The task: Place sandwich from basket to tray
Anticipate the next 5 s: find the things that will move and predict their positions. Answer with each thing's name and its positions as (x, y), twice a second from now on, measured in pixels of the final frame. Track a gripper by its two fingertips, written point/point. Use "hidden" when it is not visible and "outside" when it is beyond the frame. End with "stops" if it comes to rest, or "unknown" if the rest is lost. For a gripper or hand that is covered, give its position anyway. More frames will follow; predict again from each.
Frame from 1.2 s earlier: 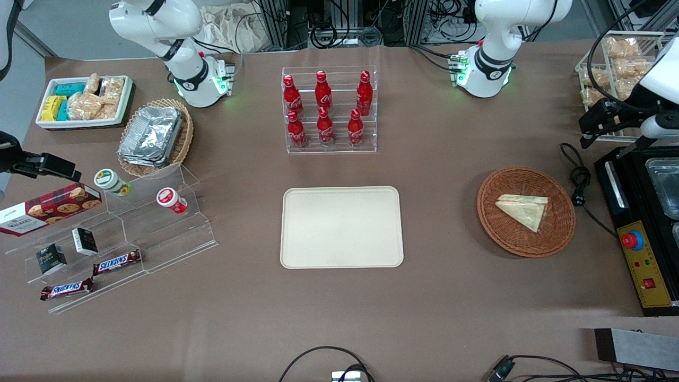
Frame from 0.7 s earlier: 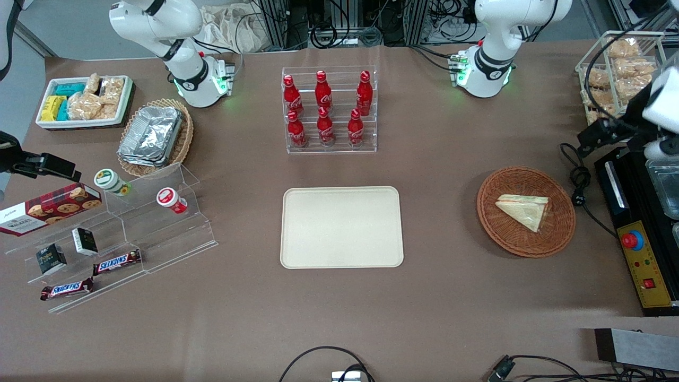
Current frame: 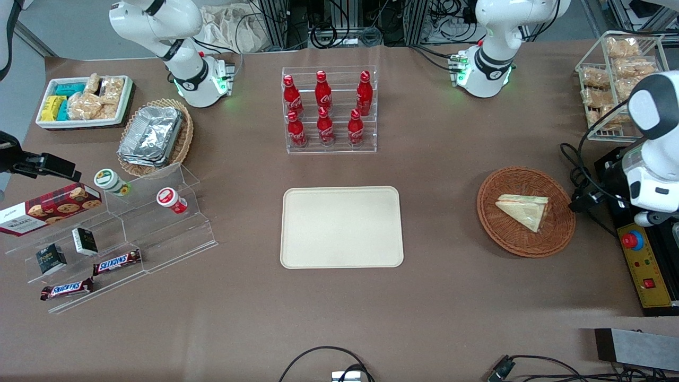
wrapped triangular sandwich: (525, 210) (525, 210) (525, 210) (522, 207) (520, 204) (517, 201) (485, 204) (450, 209) (416, 213) (384, 222) (372, 223)
gripper: (571, 209)/(597, 191) (549, 216)/(567, 197) (537, 220)/(553, 201) (529, 223)/(544, 205) (526, 221)/(534, 211) (523, 211)/(529, 206) (509, 195)/(516, 191) (459, 191)/(465, 190) (409, 208)/(416, 207) (378, 219)/(387, 219) (368, 223)/(377, 223)

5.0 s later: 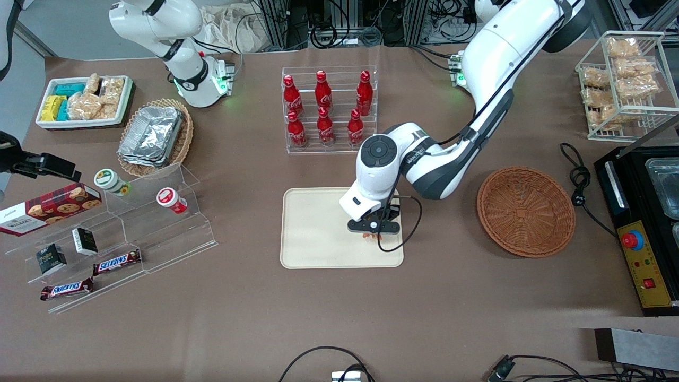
gripper: (368, 222)/(377, 223) (365, 227)/(373, 228) (364, 227)/(376, 228) (363, 227)/(378, 228) (357, 226)/(385, 228) (361, 230)/(391, 230) (378, 225)/(412, 221) (454, 234)/(492, 223) (521, 228)/(564, 221) (580, 185)/(627, 184) (585, 157)/(636, 156)

